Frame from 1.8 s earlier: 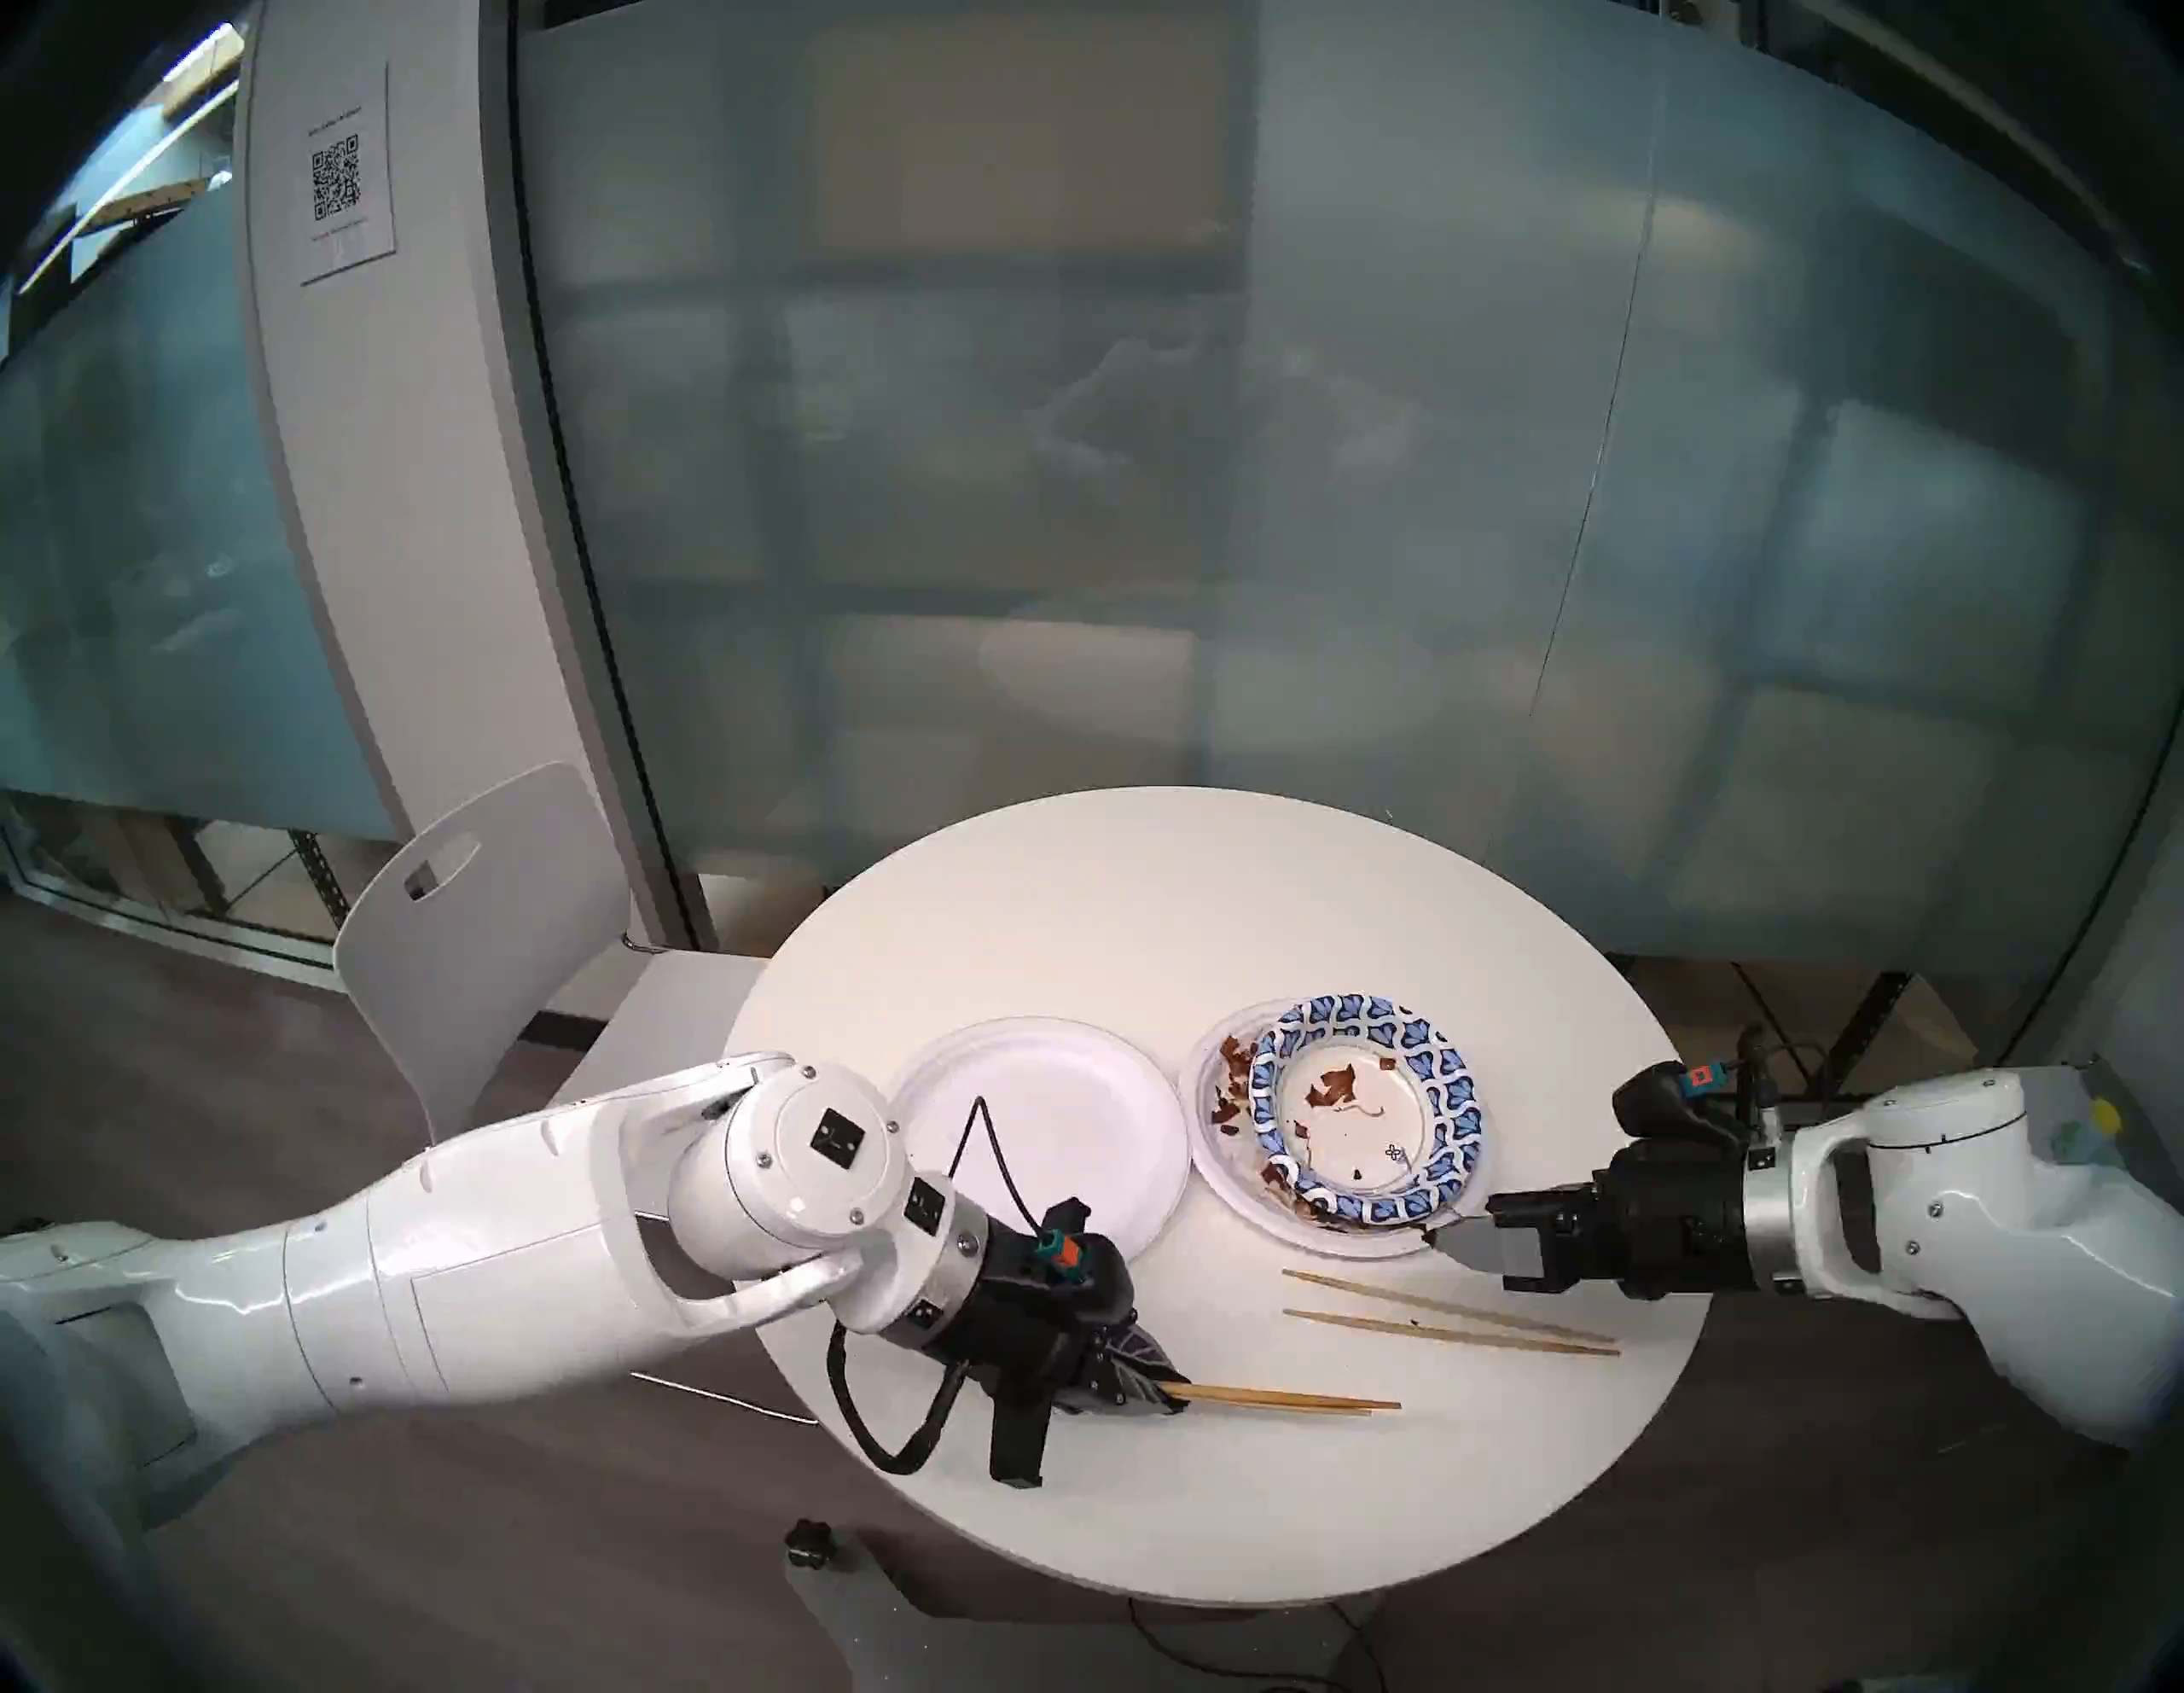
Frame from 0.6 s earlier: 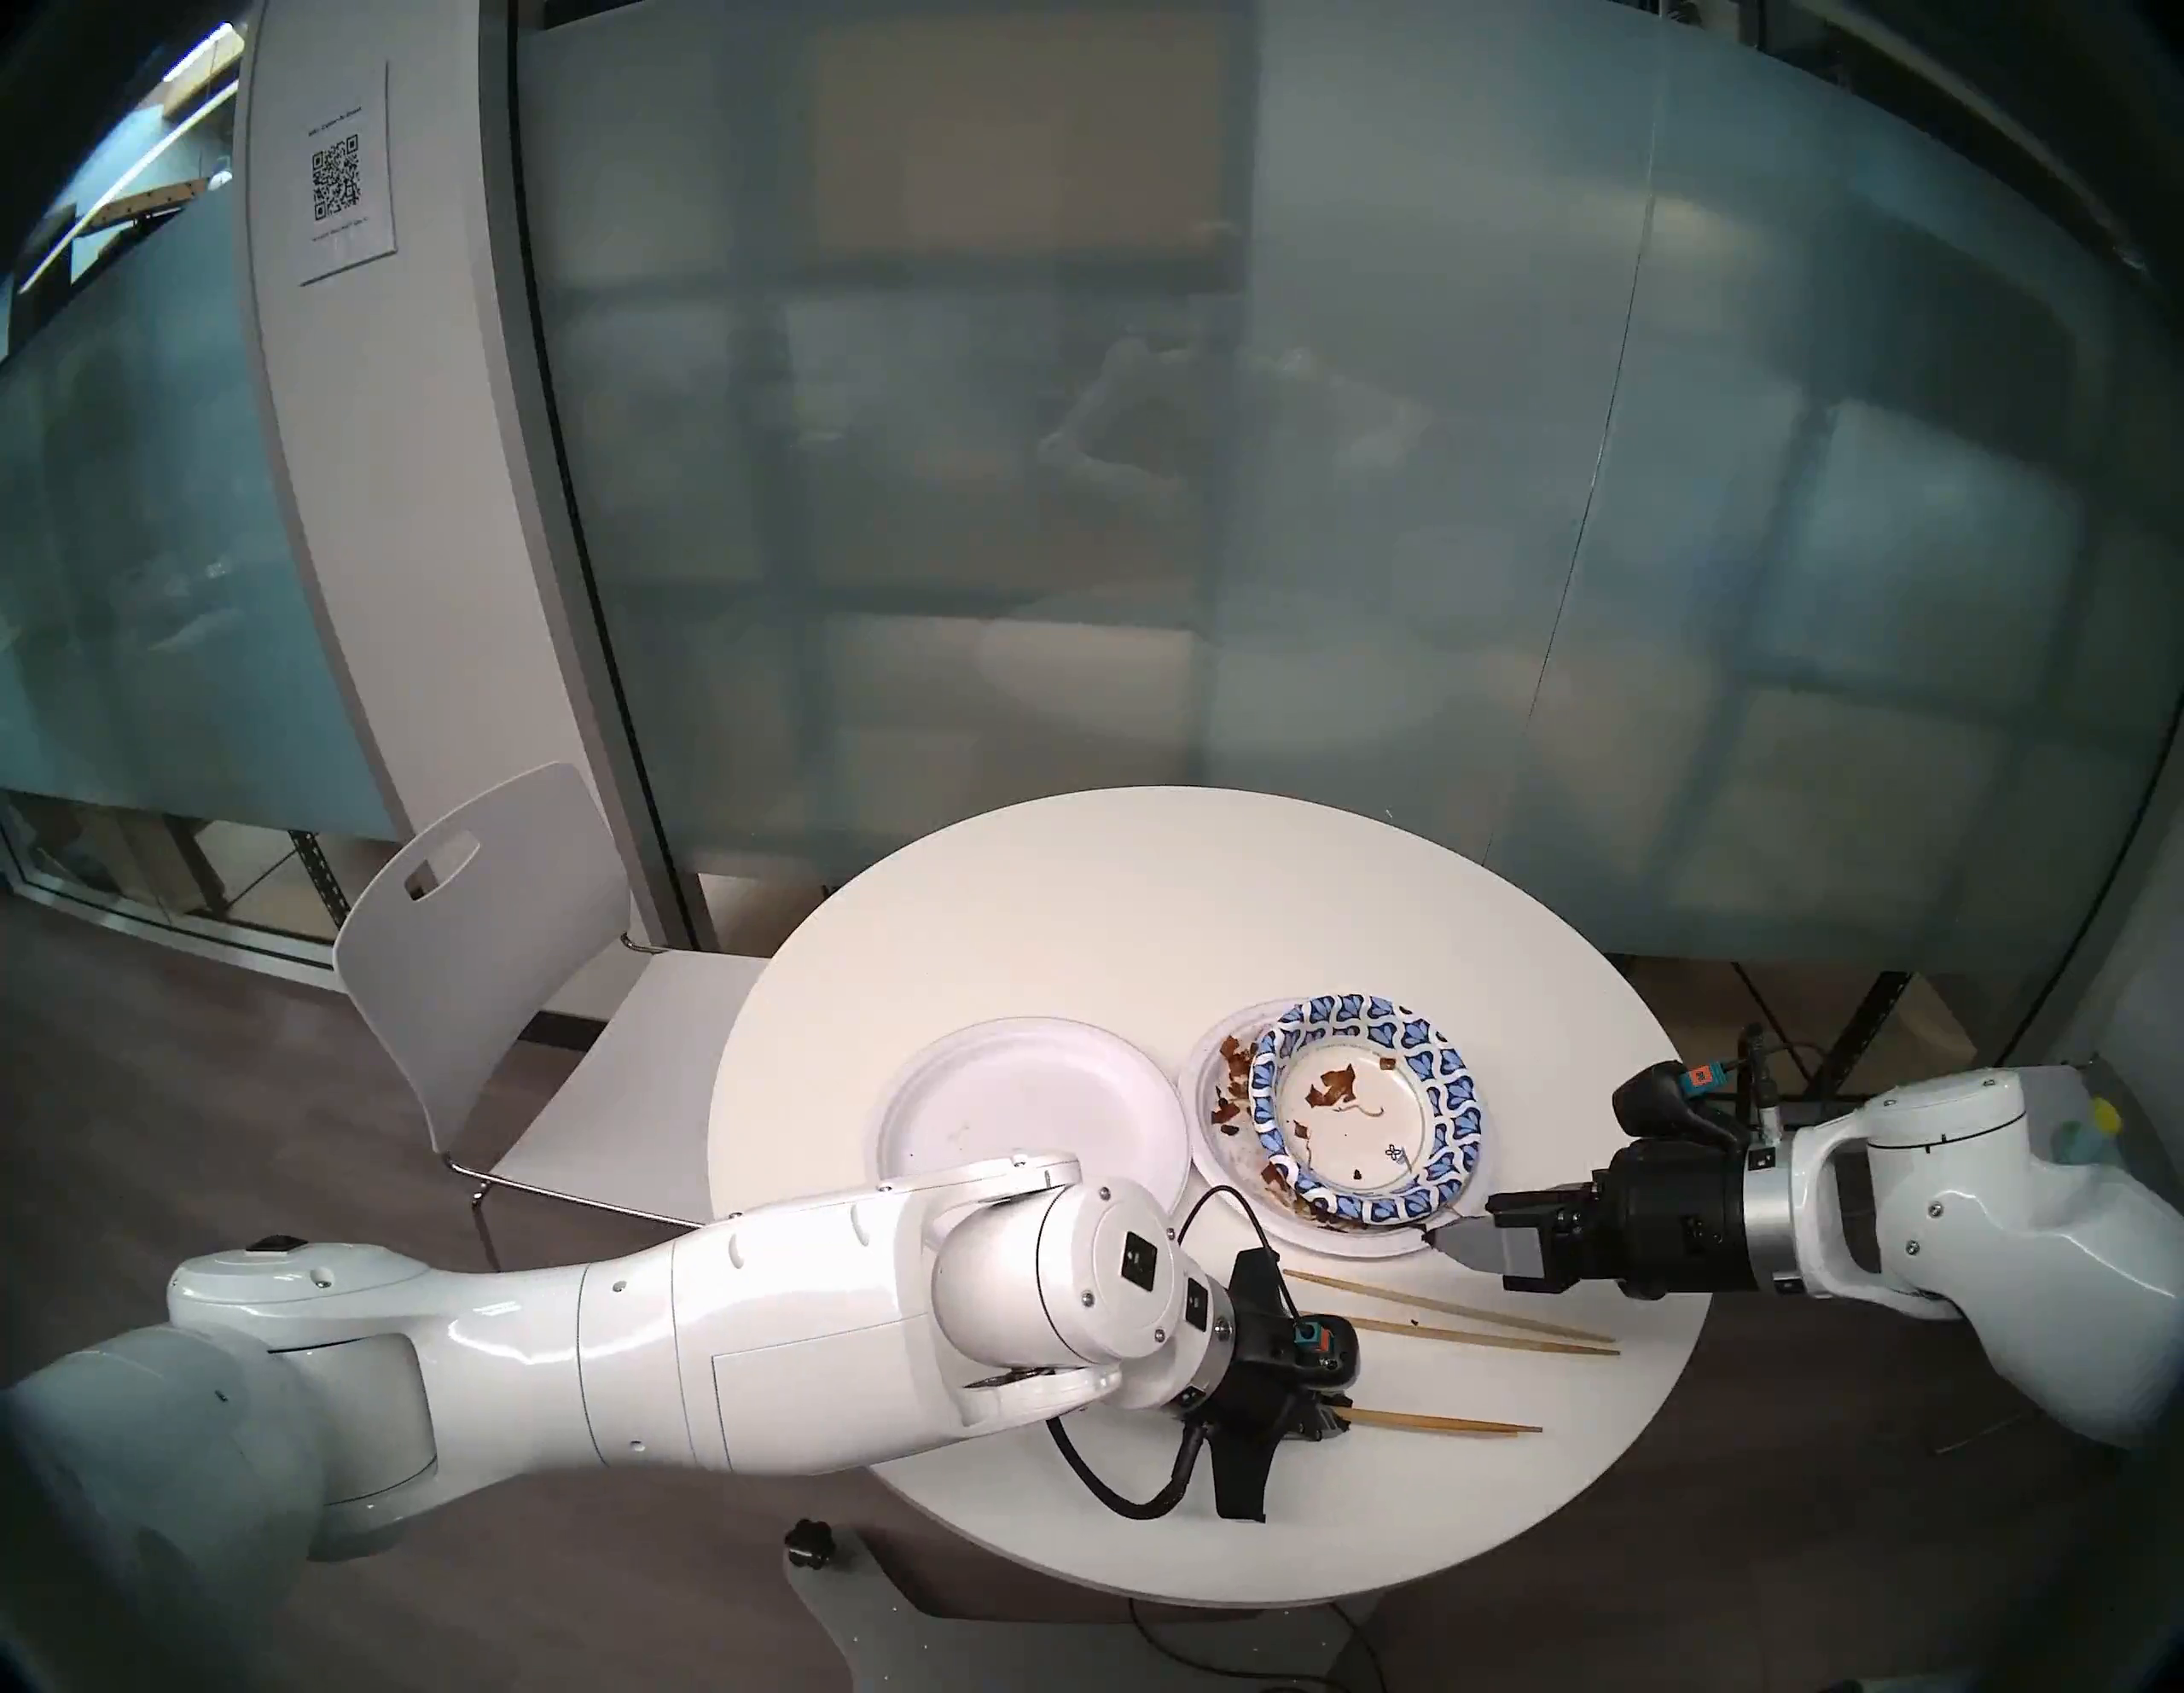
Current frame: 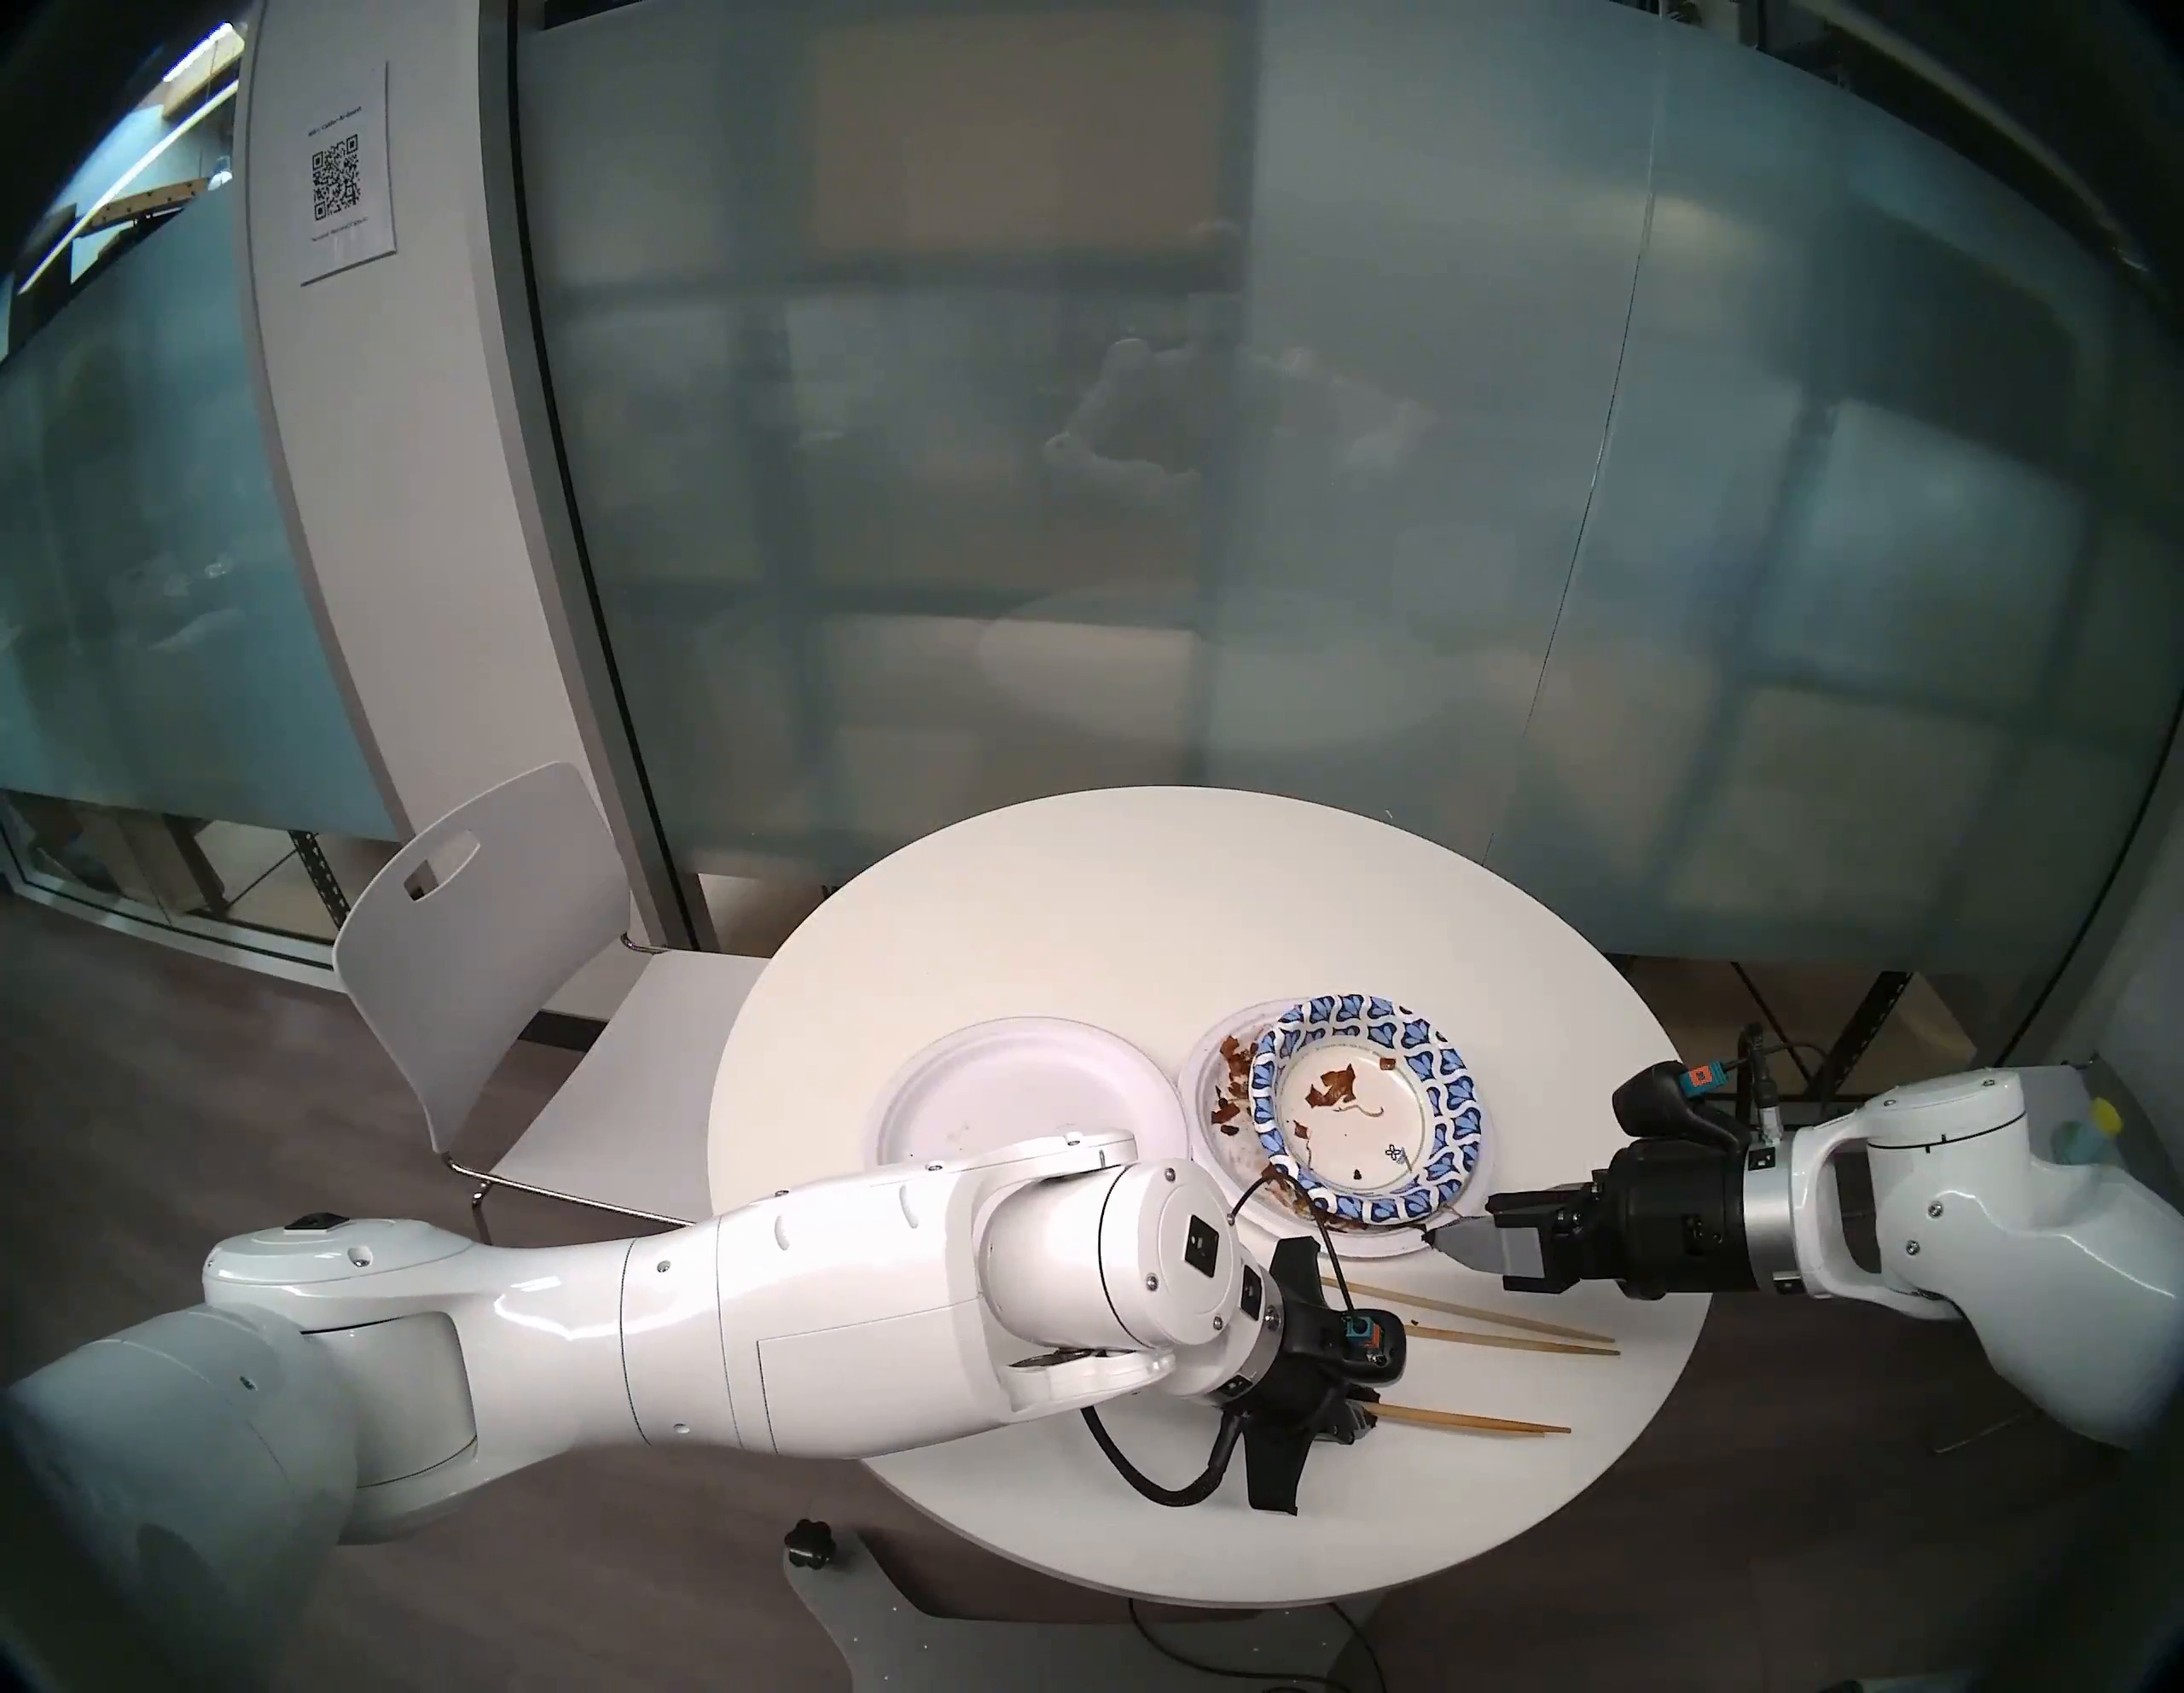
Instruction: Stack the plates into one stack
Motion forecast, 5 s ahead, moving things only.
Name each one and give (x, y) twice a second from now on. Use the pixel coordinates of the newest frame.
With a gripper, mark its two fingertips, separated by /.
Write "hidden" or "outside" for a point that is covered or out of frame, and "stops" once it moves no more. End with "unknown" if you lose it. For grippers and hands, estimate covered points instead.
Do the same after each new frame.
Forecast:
wooden chopstick: (1392, 1417) (1351, 1451) stops
robot's left gripper: (1368, 1399)/(1368, 1418) (1363, 1385)/(1361, 1422) (1383, 1351)/(1382, 1423) (1376, 1301)/(1391, 1387) (1294, 1246)/(1344, 1347) (1228, 1179)/(1293, 1240) (1110, 1117)/(1178, 1138) (1090, 1118)/(1170, 1127) (1108, 1089)/(1198, 1093) (1111, 1080)/(1206, 1079) (1111, 1106)/(1212, 1097)
robot's right gripper: (1489, 1208)/(1427, 1233) (1489, 1208)/(1427, 1233) (1489, 1208)/(1427, 1233) (1489, 1208)/(1427, 1233) (1498, 1214)/(1435, 1243) (1557, 1207)/(1488, 1233) (1584, 1213)/(1516, 1231) (1570, 1198)/(1502, 1215) (1560, 1181)/(1495, 1201) (1557, 1168)/(1495, 1191) (1548, 1168)/(1490, 1194)

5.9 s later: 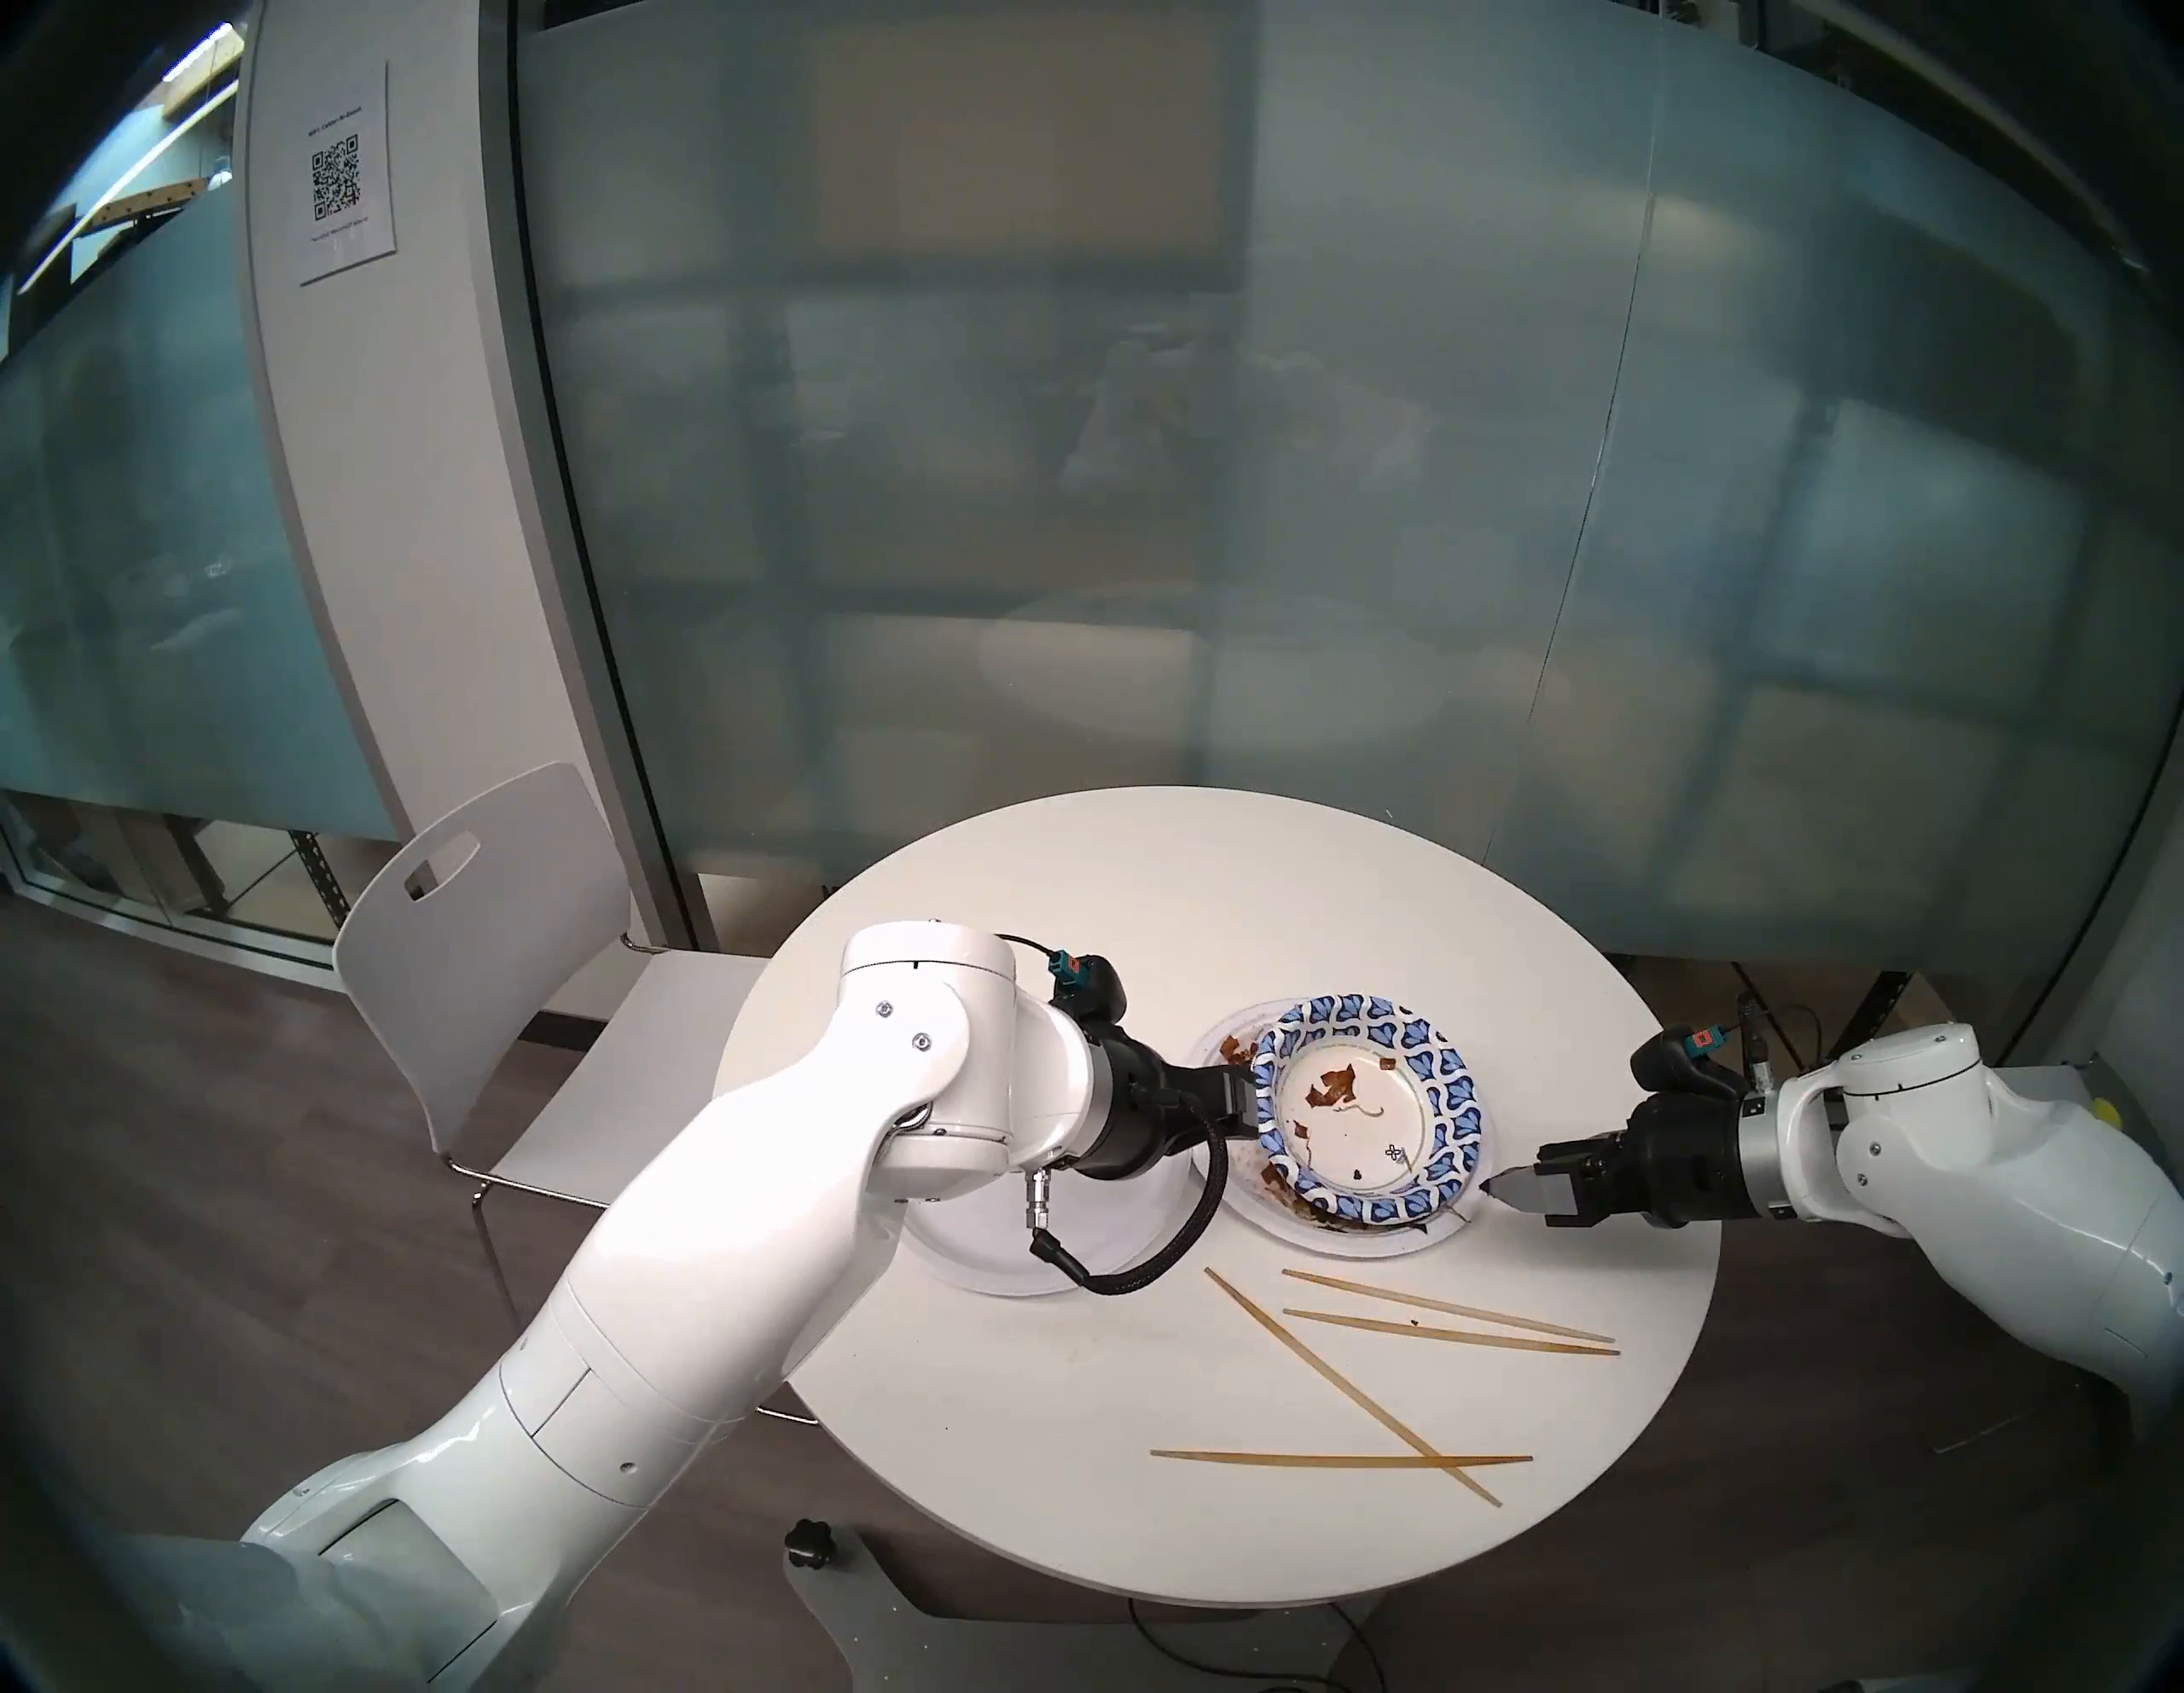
robot's left gripper: (1145, 1128)/(1247, 1117) (1181, 1085)/(1282, 1074) (1186, 1061)/(1283, 1053) (1180, 1045)/(1273, 1039) (1183, 1056)/(1272, 1057) (1176, 1042)/(1267, 1042) (1149, 1108)/(1244, 1107) (1140, 1153)/(1241, 1141) (1176, 1205)/(1268, 1182) (1186, 1200)/(1264, 1174) (1214, 1174)/(1258, 1155)
robot's right gripper: (1540, 1158)/(1483, 1183) (1539, 1155)/(1481, 1181) (1544, 1156)/(1484, 1178) (1538, 1157)/(1477, 1175) (1532, 1151)/(1470, 1166) (1524, 1141)/(1462, 1155) (1555, 1137)/(1492, 1150) (1576, 1134)/(1513, 1147) stops

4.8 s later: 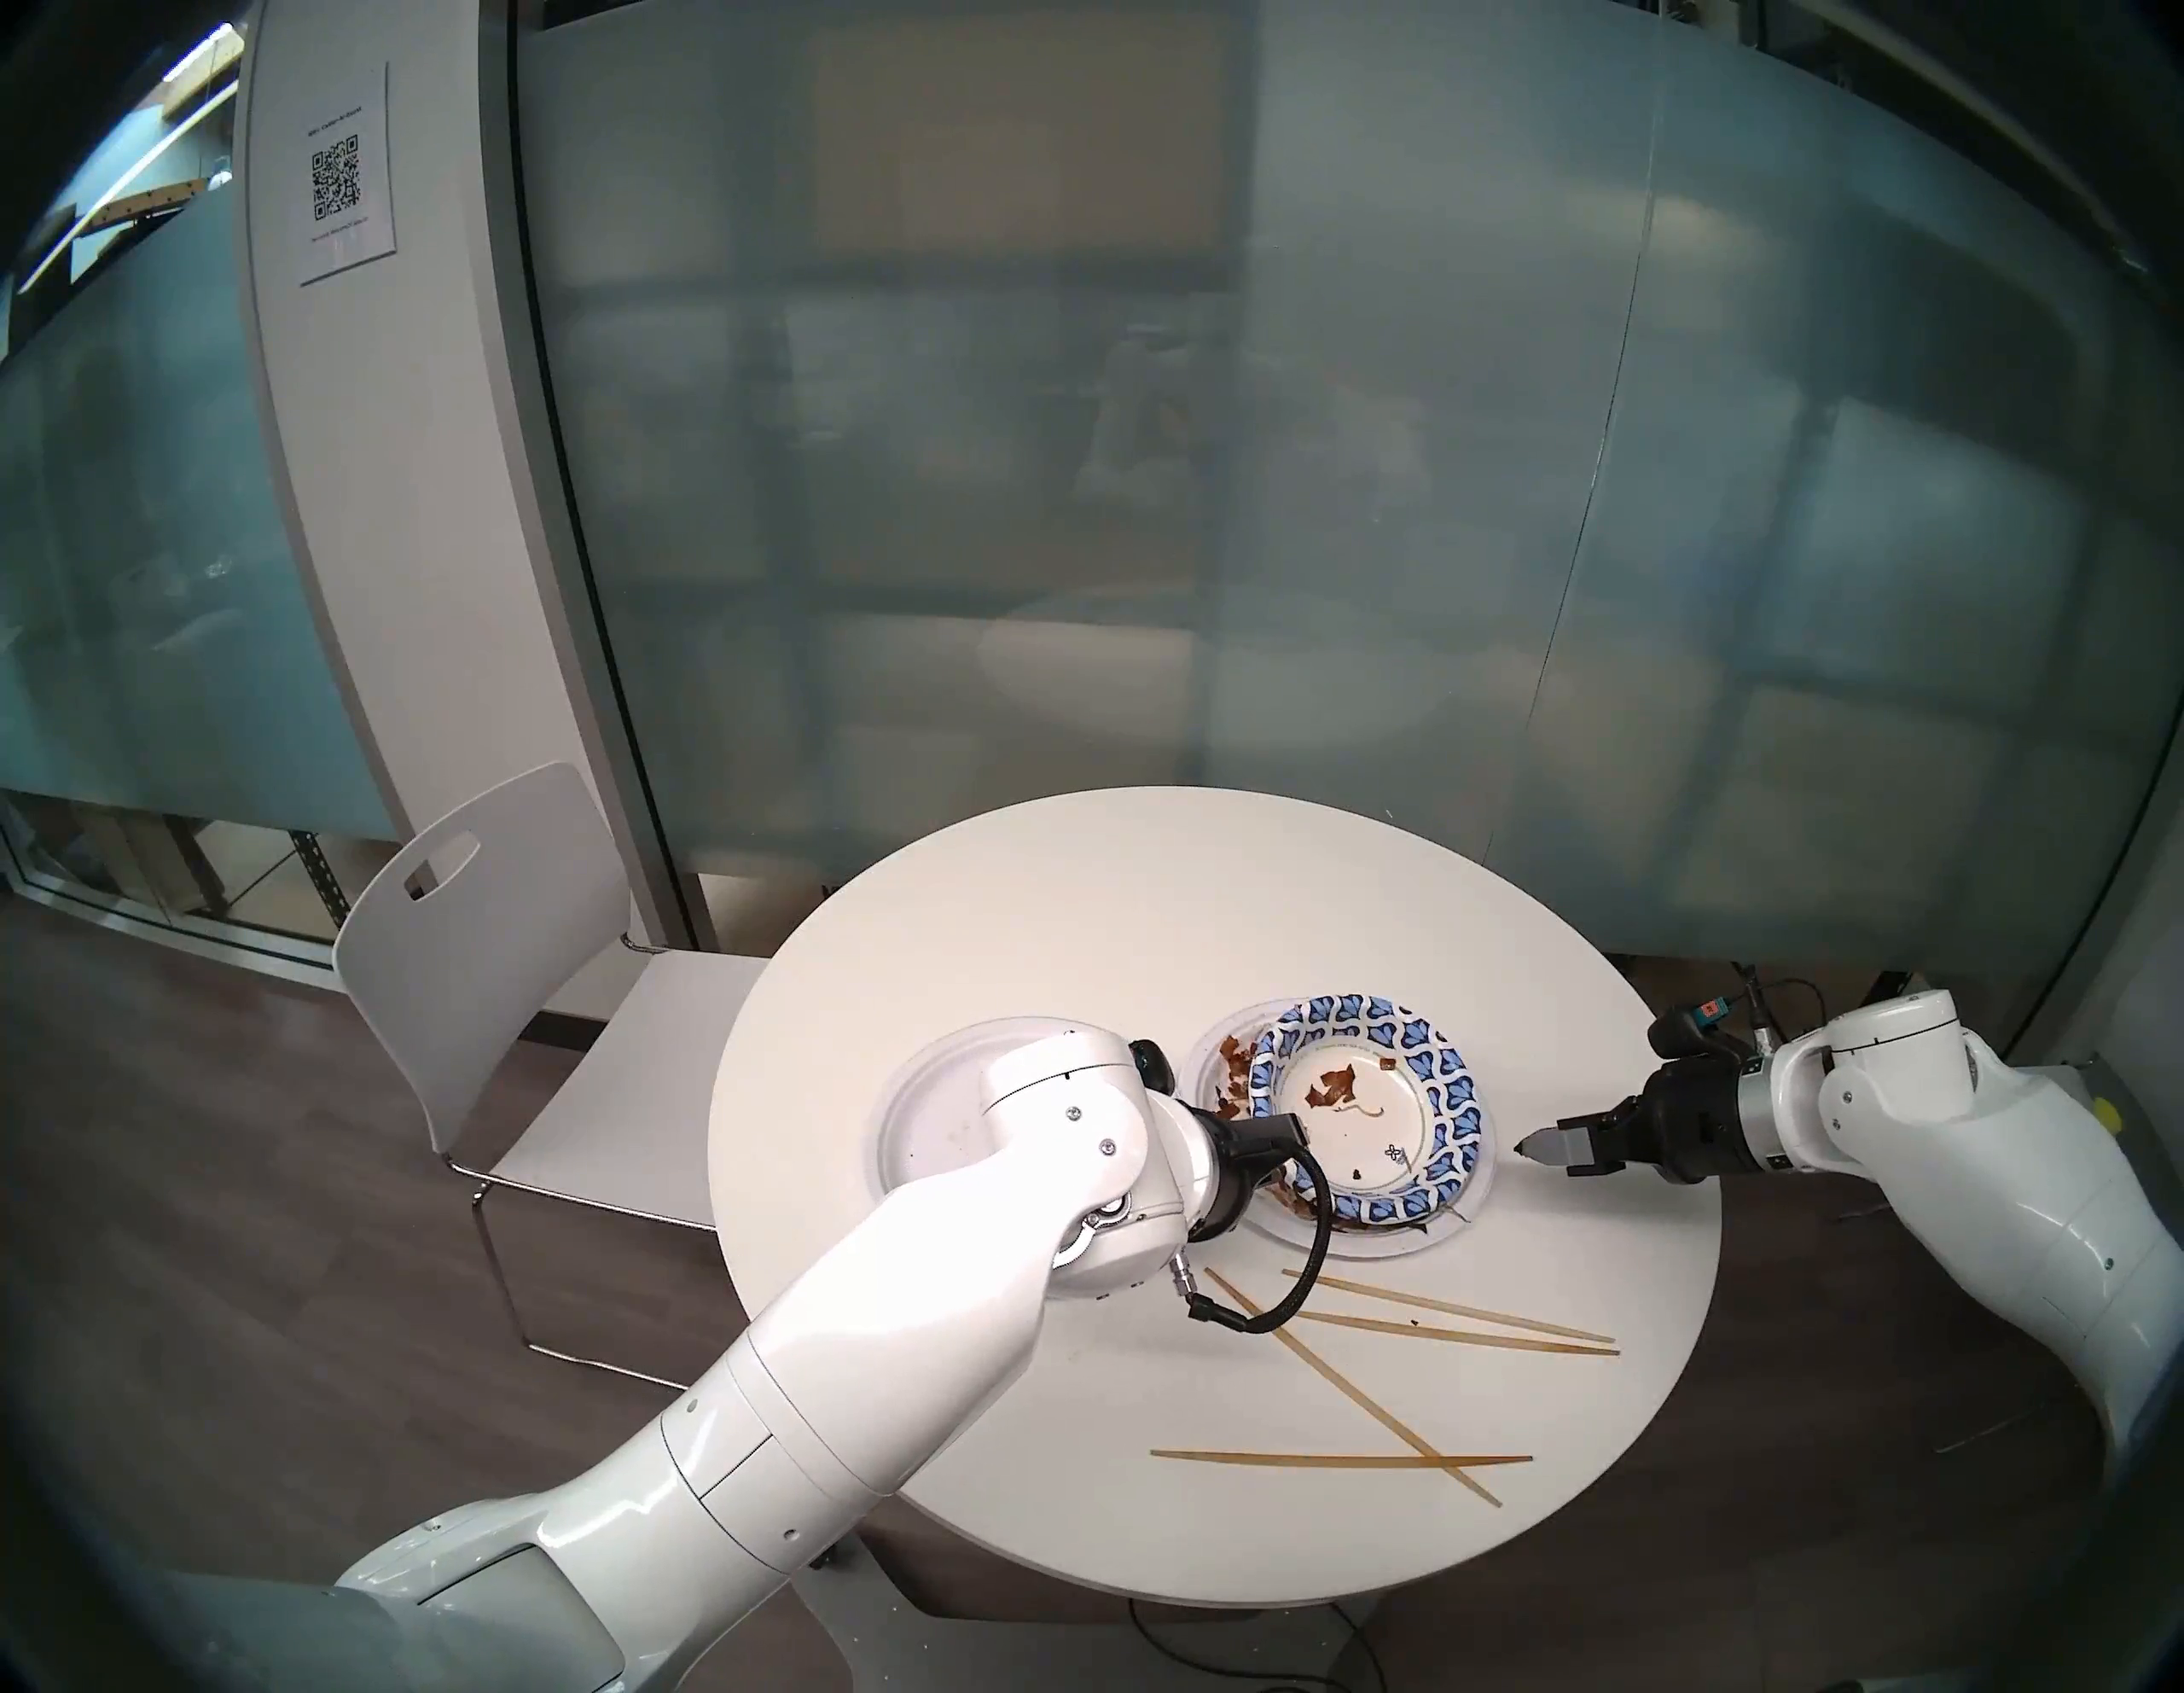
robot's right gripper: (1575, 1131)/(1516, 1145) (1564, 1132)/(1505, 1147) (1555, 1108)/(1497, 1122) (1535, 1098)/(1480, 1114) (1524, 1091)/(1472, 1108) (1509, 1092)/(1457, 1108) (1502, 1083)/(1451, 1100) stops

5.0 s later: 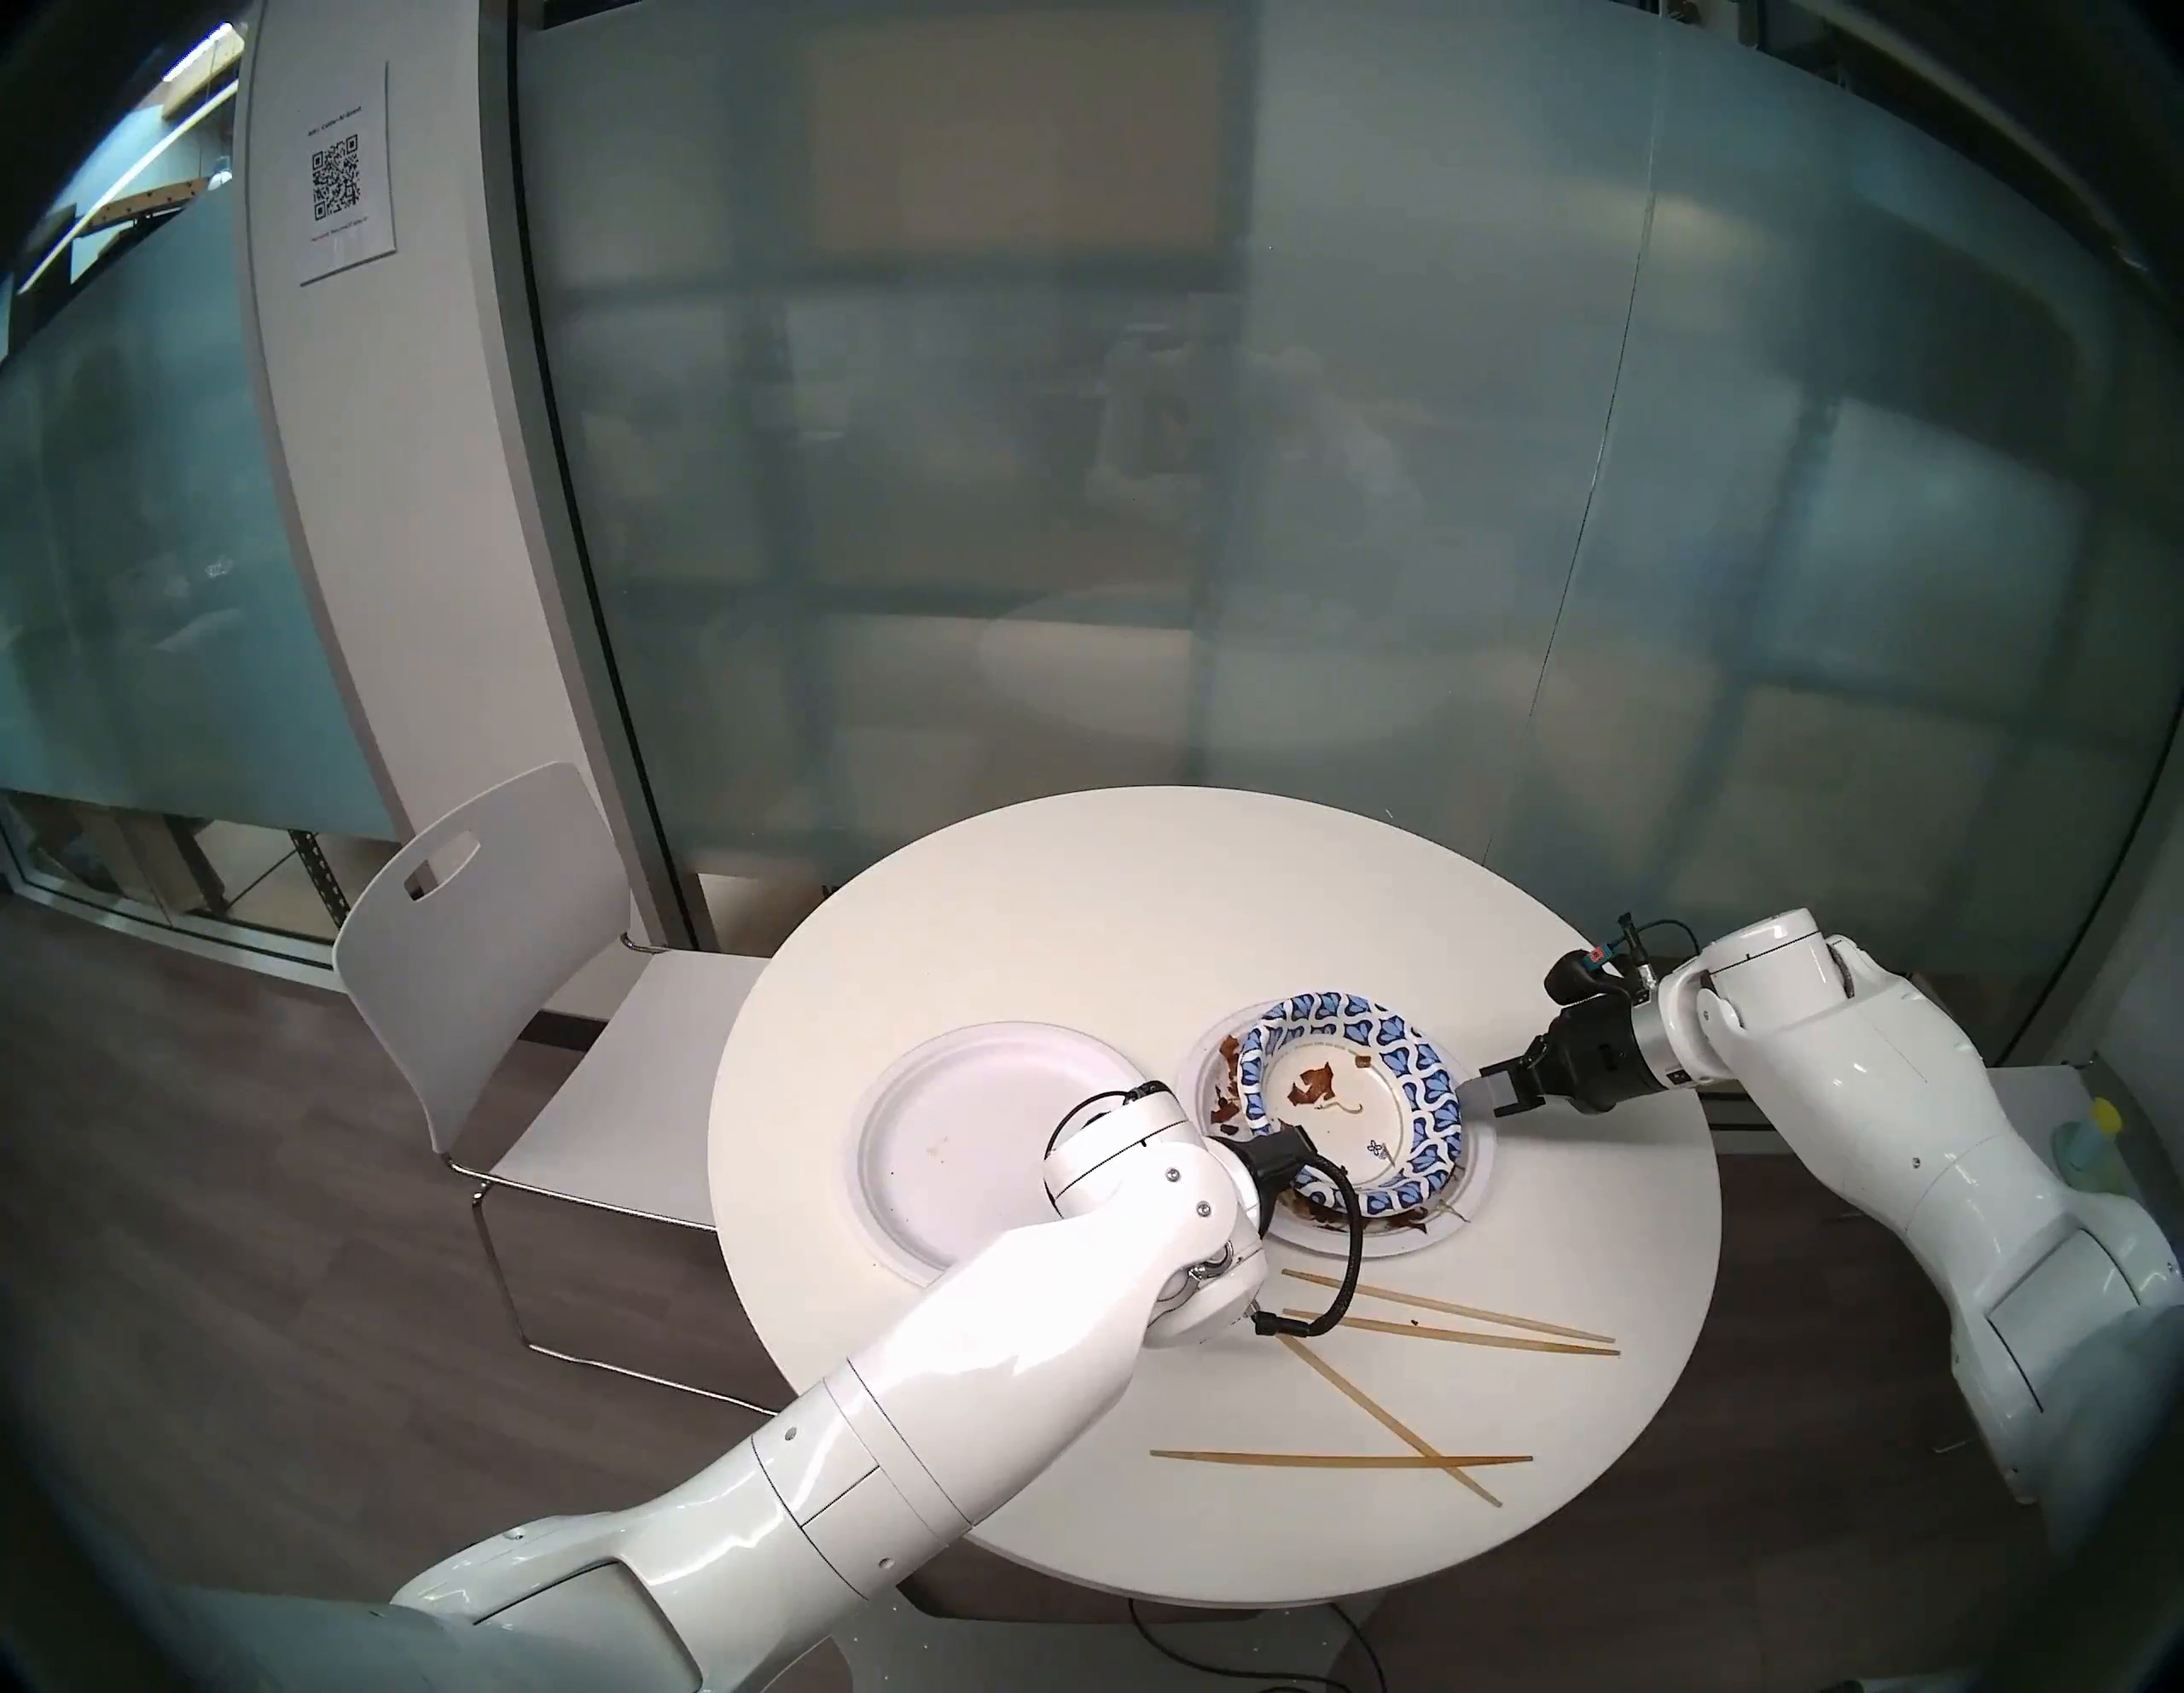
blue patterned paper bowl: (1348, 1106) (1345, 1112) (1344, 1116) (1344, 1119) (1347, 1120) (1352, 1120) (1357, 1118) (1354, 1110) (1335, 1098) (1299, 1086) (1244, 1080)
white plate with food scraps: (1341, 1130) (1338, 1130) (1335, 1130) (1334, 1130) (1337, 1133) (1345, 1135) (1350, 1137) (1347, 1133) (1328, 1122) (1295, 1110) (1243, 1104)
robot's left gripper: (1211, 1199)/(1259, 1169) (1215, 1207)/(1261, 1178) (1226, 1213)/(1260, 1191) (1231, 1214)/(1262, 1195) (1242, 1199)/(1252, 1193) (1244, 1196)/(1252, 1190) (1256, 1188)/(1263, 1184) (1256, 1182)/(1263, 1177) (1232, 1162)/(1237, 1158) (1198, 1167)/(1203, 1163) (1140, 1151)/(1145, 1147)
robot's right gripper: (1491, 1085)/(1443, 1101) (1473, 1089)/(1441, 1100) (1470, 1091)/(1439, 1102) (1467, 1096)/(1452, 1101) (1467, 1100)/(1459, 1103) (1466, 1103)/(1464, 1103) (1471, 1099)/(1469, 1099) (1473, 1091)/(1471, 1092) (1454, 1079)/(1452, 1080) (1427, 1064)/(1425, 1065) (1384, 1058)/(1382, 1059)

